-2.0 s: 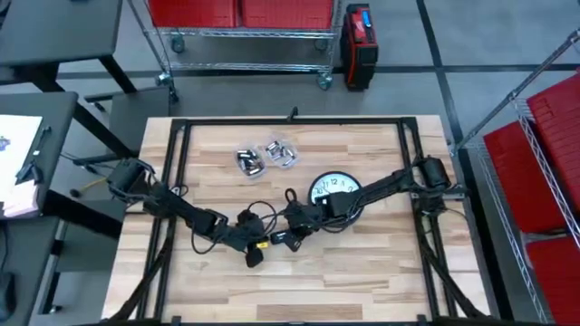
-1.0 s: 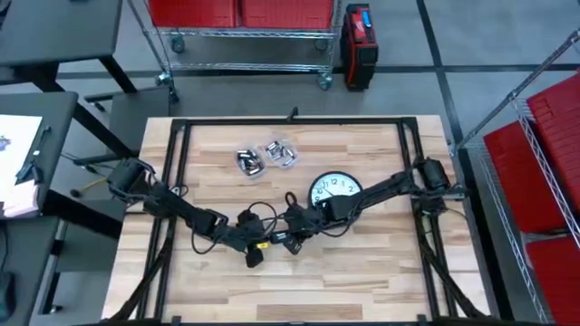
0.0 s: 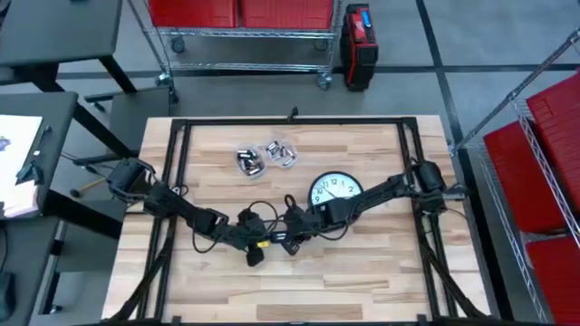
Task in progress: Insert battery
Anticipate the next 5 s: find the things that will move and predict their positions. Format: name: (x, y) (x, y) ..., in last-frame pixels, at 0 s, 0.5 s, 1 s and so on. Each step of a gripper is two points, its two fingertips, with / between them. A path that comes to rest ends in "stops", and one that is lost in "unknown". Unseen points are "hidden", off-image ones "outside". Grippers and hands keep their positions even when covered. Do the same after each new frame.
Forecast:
black battery cover: hidden hidden (335, 210) (336, 210) (334, 209) (332, 208) (333, 206) (325, 200) (318, 198) stops
left gripper: (271, 240)/(270, 236) (272, 239)/(271, 236) (268, 231)/(267, 228) (265, 208)/(264, 205) (266, 195)/(265, 193) (268, 194)/(267, 191) (271, 193)/(270, 190) (284, 183)/(283, 180) (293, 193)/(298, 182) (309, 199)/(314, 189) (312, 200)/(314, 195)
right gripper: (282, 234)/(284, 236) (283, 233)/(285, 236) (314, 212)/(315, 221) (340, 200)/(341, 215) (341, 203)/(341, 216) (339, 203)/(339, 215) (340, 202)/(339, 213) (333, 197)/(331, 206) (326, 194)/(324, 203) stops

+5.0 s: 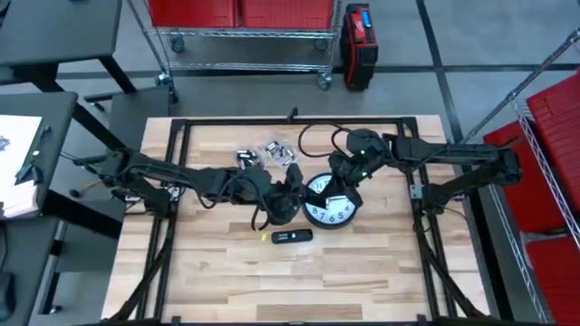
black battery cover: (315, 199) (312, 202) (292, 201) (272, 200) (271, 215) (279, 231) (283, 236) stops
left gripper: (312, 200)/(314, 196) (307, 203)/(308, 199) (288, 205)/(288, 201) (269, 207)/(268, 202) (269, 224)/(268, 219) (276, 239)/(275, 234) (279, 243)/(278, 240) stops
right gripper: (323, 193)/(323, 201) (319, 196)/(332, 206) (322, 193)/(329, 203) (324, 189)/(327, 199) (321, 208)/(320, 218) (313, 232)/(311, 240) (312, 238)/(311, 246) stops

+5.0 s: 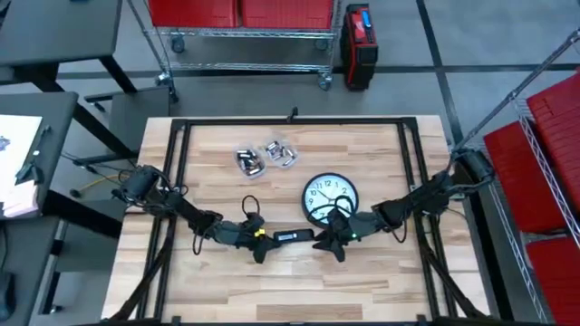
left gripper: (282, 244)/(281, 242) (278, 240)/(277, 236) (280, 241)/(279, 238) (282, 242)/(281, 239) (284, 243)/(283, 240) (283, 244)/(282, 241) (282, 246)/(281, 243) (281, 248)/(280, 244) (280, 250)/(279, 246) (278, 252)/(277, 248) (270, 244)/(269, 241)

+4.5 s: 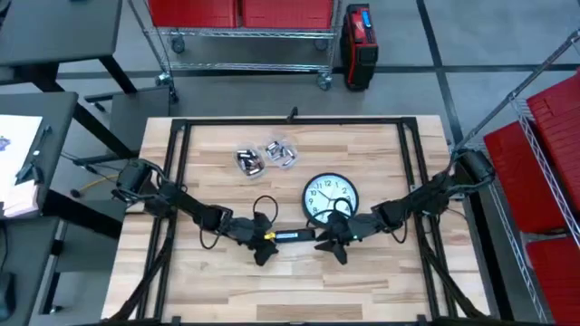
left gripper: (278, 252)/(277, 248) (270, 244)/(269, 241) (266, 238)/(265, 235) (274, 238)/(273, 235) (276, 238)/(275, 235) (277, 239)/(276, 235) (279, 239)/(278, 236) (282, 239)/(282, 232) (286, 239)/(286, 227) (292, 240)/(293, 228) (299, 240)/(299, 229)
right gripper: (314, 239)/(314, 247) (308, 234)/(308, 243) (303, 229)/(304, 240) (303, 229)/(304, 240) (303, 229)/(304, 240) (304, 230)/(304, 241) (304, 230)/(305, 241) (316, 214)/(316, 226) (327, 199)/(327, 211) (339, 194)/(342, 208) (350, 192)/(355, 207)

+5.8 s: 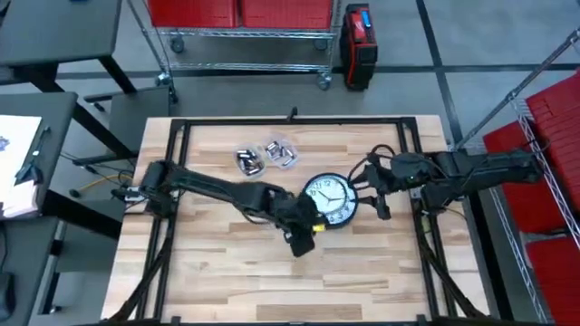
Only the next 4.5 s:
black remote control: (306, 223) (314, 197) (308, 194) (307, 197) (318, 180) (335, 148) (340, 137) (341, 140) (345, 142) (350, 144)
left gripper: (308, 227)/(303, 218) (310, 206)/(304, 197) (304, 201)/(299, 193) (304, 204)/(299, 195) (301, 193)/(295, 182) (286, 170)/(281, 157) (272, 158)/(272, 144) stops
right gripper: (349, 183)/(354, 200) (340, 168)/(343, 188) (322, 176)/(326, 197) (323, 180)/(326, 193) (334, 170)/(336, 177) (348, 143)/(349, 149) (351, 133)/(352, 139) (351, 136)/(352, 142) (354, 138)/(354, 144) (358, 139)/(358, 146)

